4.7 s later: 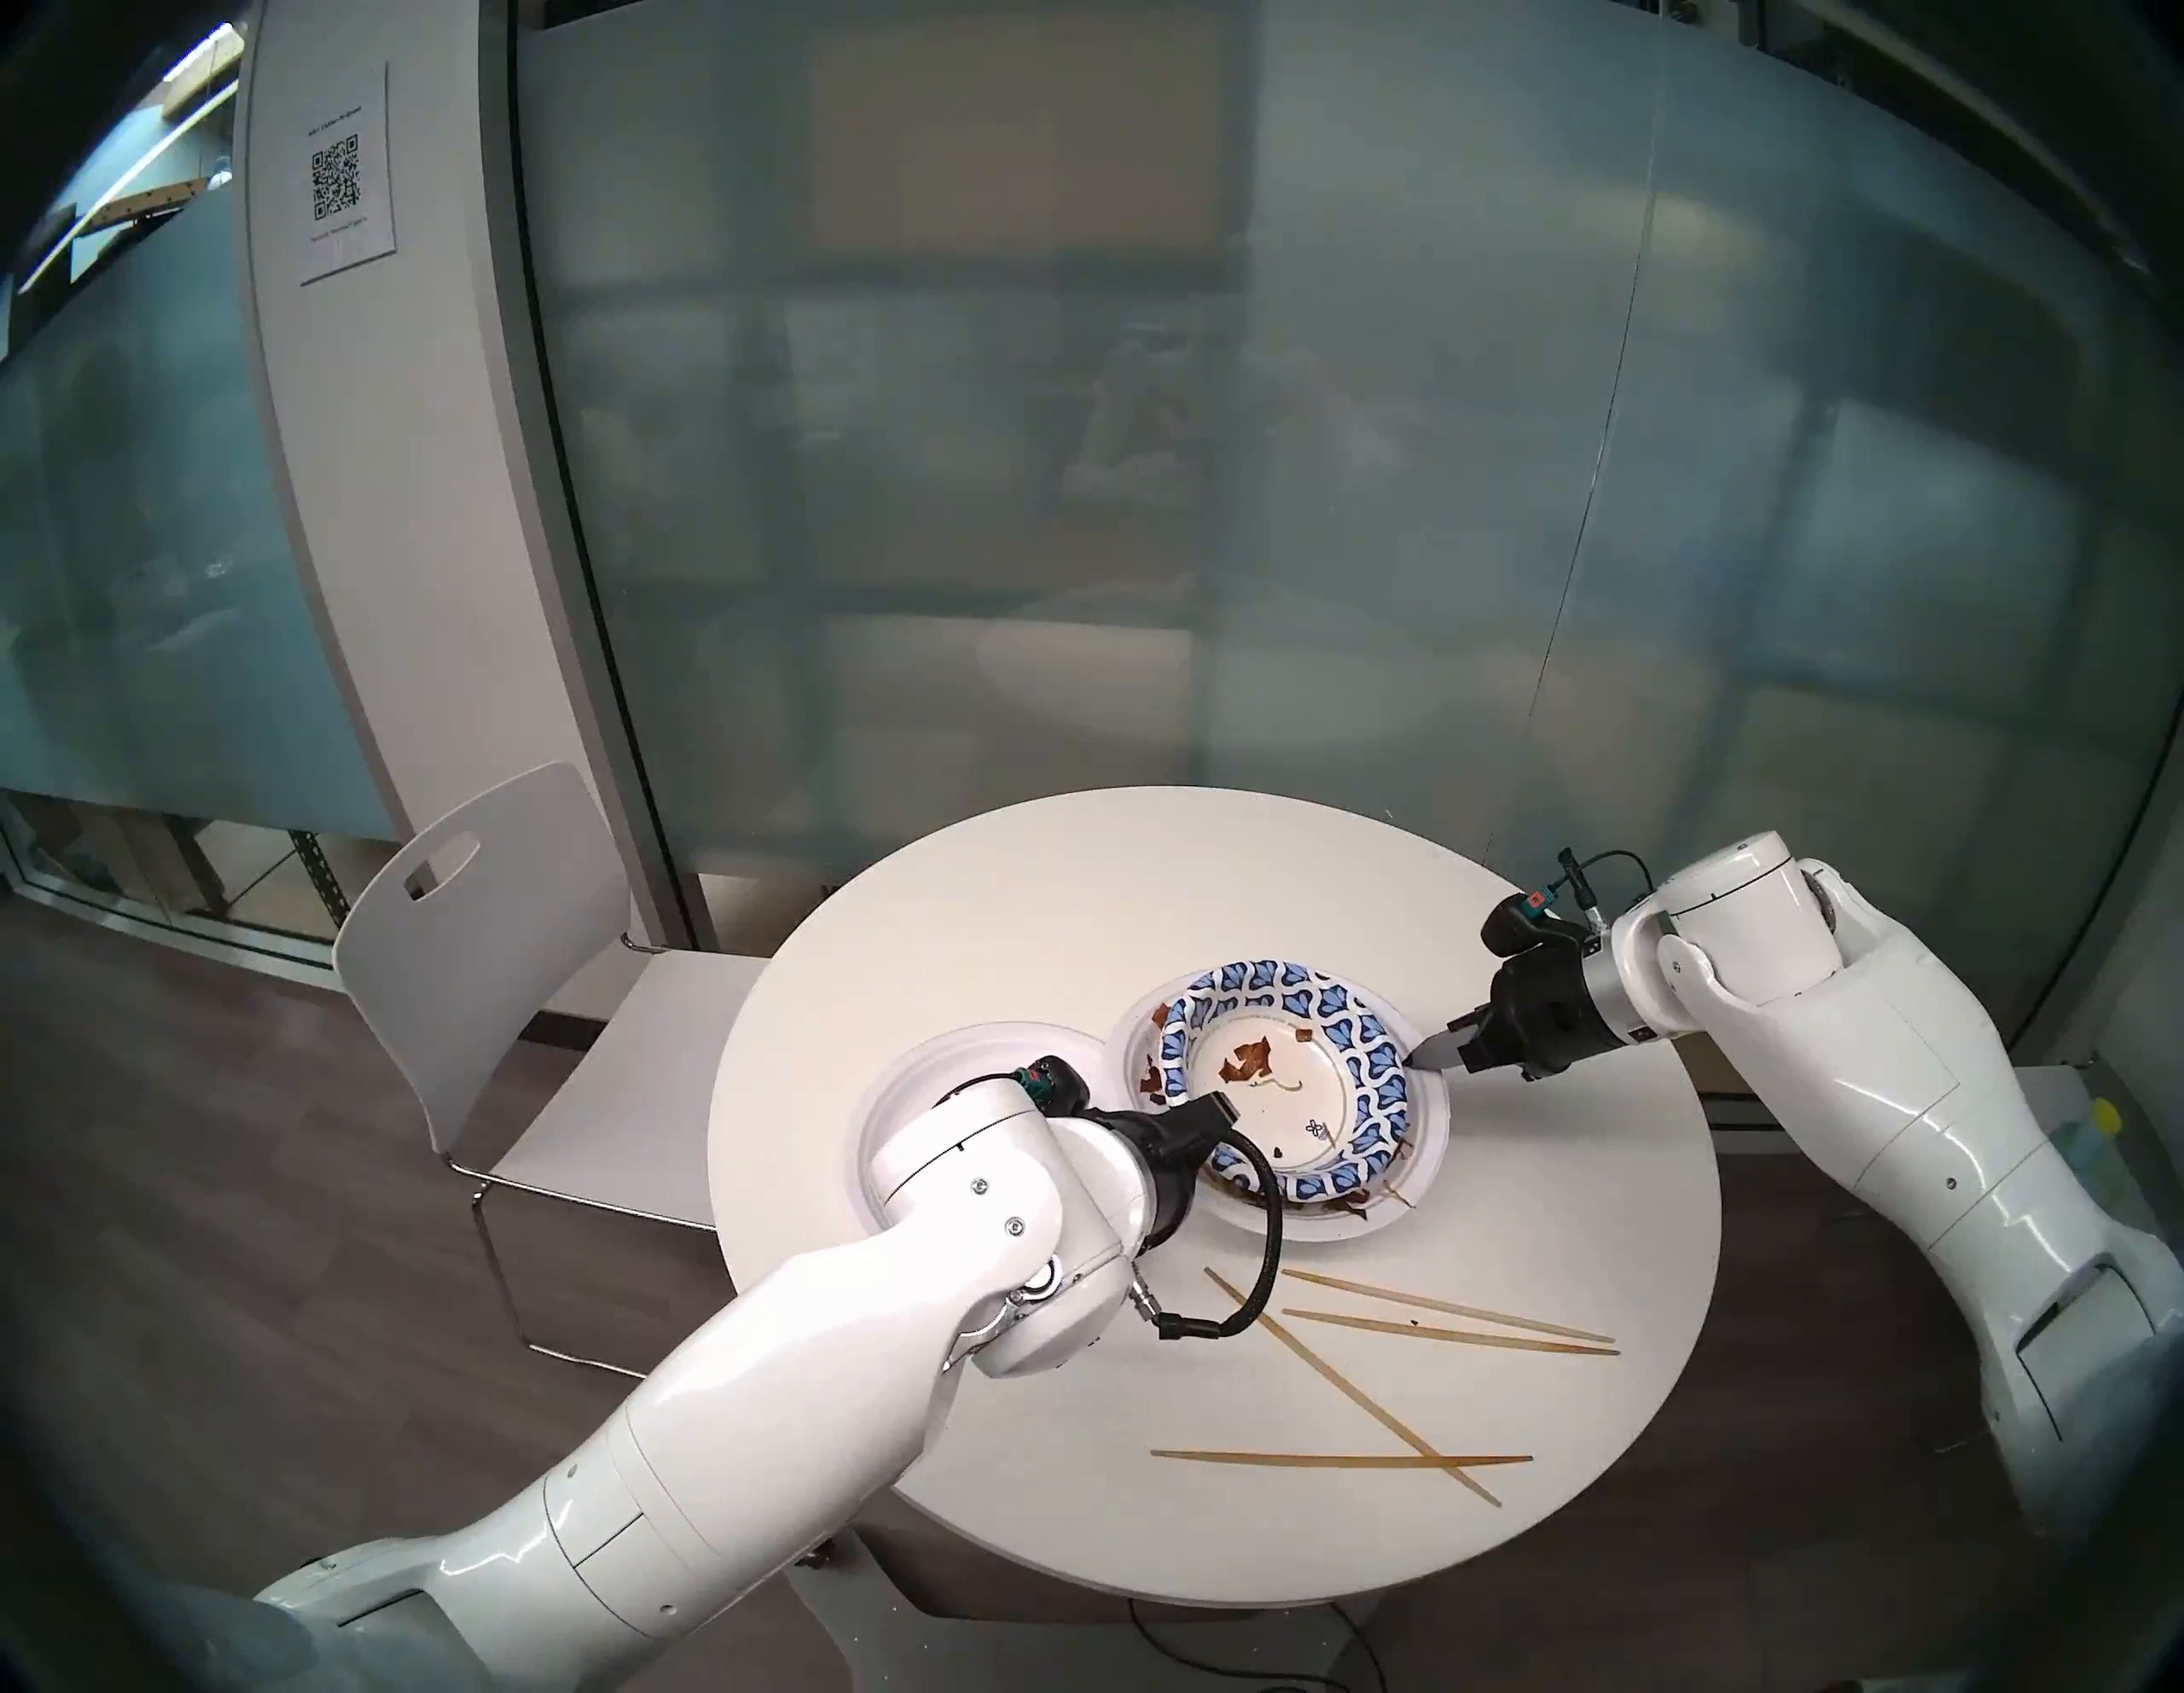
blue patterned paper bowl: (1283, 1082) (1218, 1079) (1153, 1079) (1089, 1079) (1029, 1082) (988, 1098) (974, 1112) (979, 1112) (989, 1103) stops
white plate with food scraps: (1280, 1106) (1218, 1102) (1157, 1102) (1095, 1102) (1037, 1104) (1000, 1118) (988, 1133) (992, 1133) stops
robot's left gripper: (1177, 1159)/(1183, 1155) (1111, 1152)/(1116, 1147) (1049, 1157)/(1054, 1152) (988, 1155)/(992, 1151) (924, 1160)/(928, 1156) (879, 1180)/(883, 1176) (872, 1204)/(876, 1200) (875, 1217)/(879, 1212) (887, 1186)/(891, 1181) stops
robot's right gripper: (1415, 1058)/(1413, 1059) (1355, 1054)/(1353, 1055) (1292, 1043)/(1290, 1044) (1235, 1044)/(1233, 1046) (1177, 1047)/(1175, 1048) (1133, 1059)/(1132, 1061) (1122, 1074)/(1121, 1075) (1118, 1070)/(1117, 1072) (1134, 1061)/(1133, 1062) stops

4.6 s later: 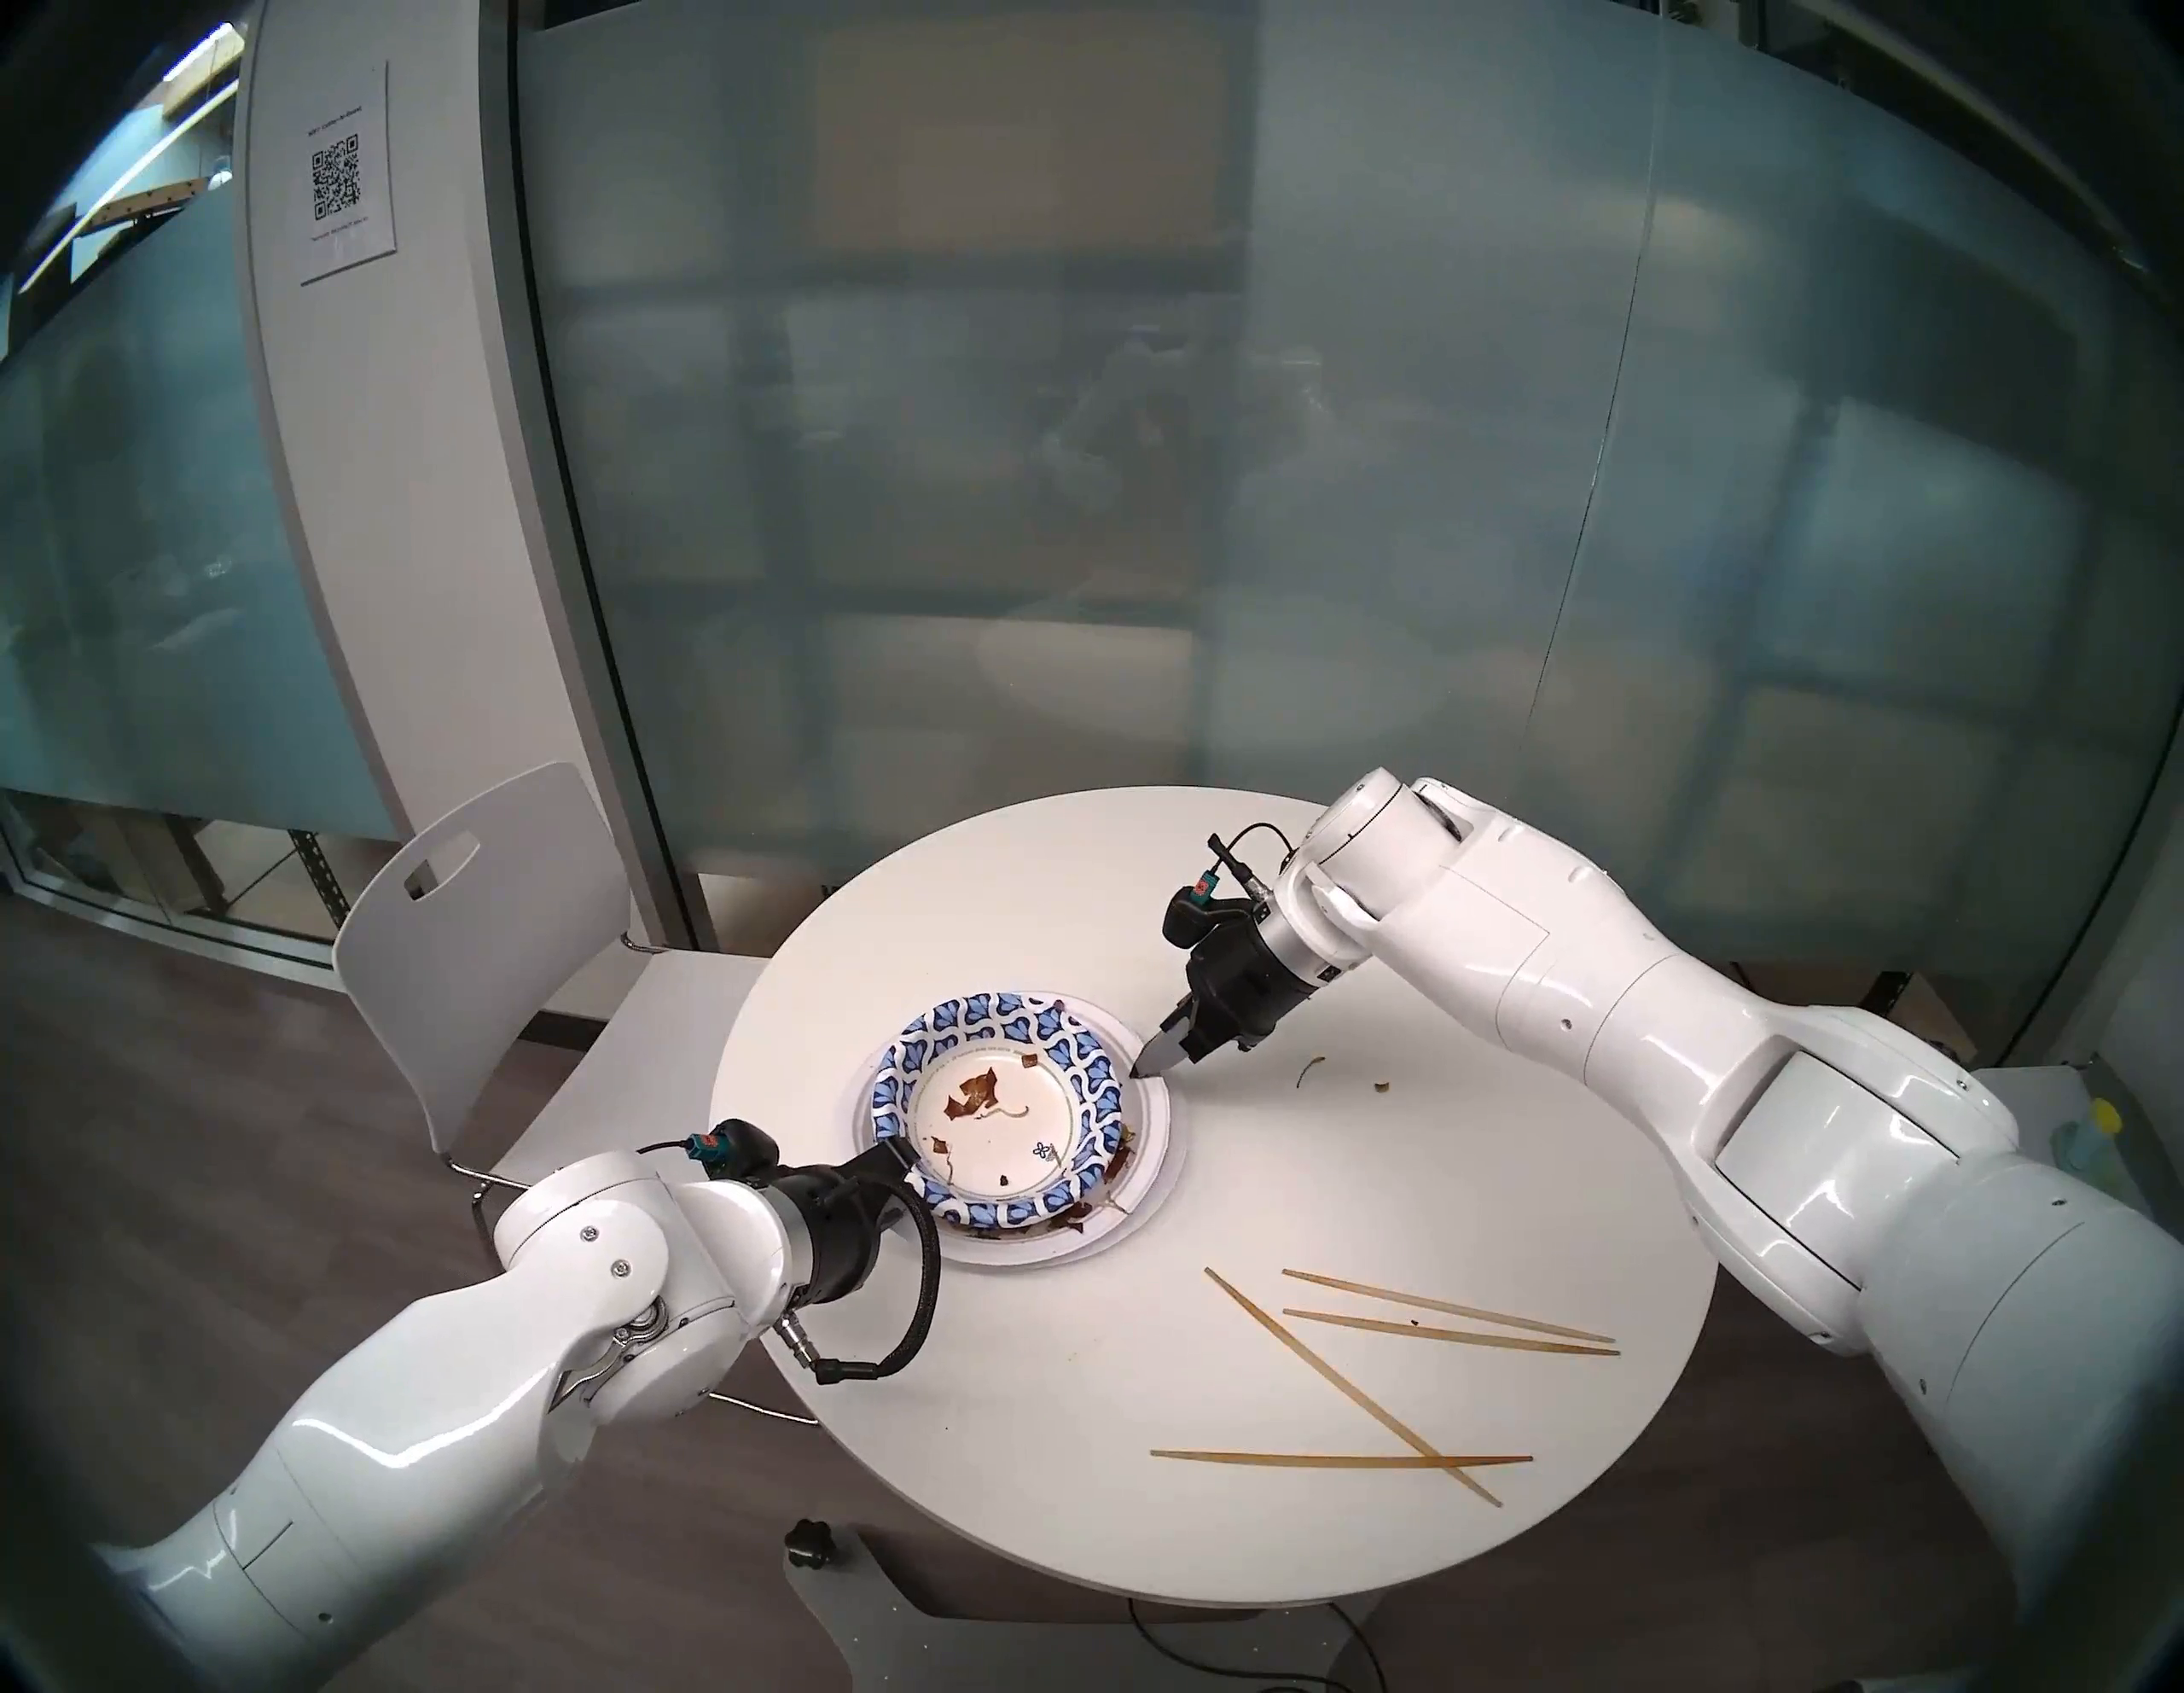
blue patterned paper bowl: (996, 1113) (996, 1102) (998, 1104) (999, 1105) (1008, 1139) (1026, 1159) (1044, 1152) (1061, 1143) stops
white plate with food scraps: (1007, 1130) (1007, 1123) (1007, 1124) (1007, 1126) (1013, 1141) (1029, 1150) (1046, 1149) stops
robot's left gripper: (898, 1200)/(901, 1196) (888, 1189)/(903, 1173) (864, 1208)/(906, 1164) (851, 1204)/(886, 1167) (817, 1202)/(848, 1167) (802, 1184)/(832, 1149) (804, 1165)/(834, 1129) (817, 1168)/(848, 1130) (818, 1152)/(854, 1111) (855, 1132)/(894, 1086) (861, 1144)/(905, 1095)
robot's right gripper: (1138, 1066)/(1137, 1067) (1136, 1069)/(1135, 1070) (1131, 1069)/(1130, 1070) (1134, 1069)/(1133, 1071) (1135, 1068)/(1133, 1070) (1135, 1059)/(1134, 1061) (1157, 1053)/(1151, 1062) (1193, 1040)/(1179, 1059) (1214, 1025)/(1194, 1052) (1259, 1037)/(1236, 1065) (1275, 1084)/(1253, 1113)

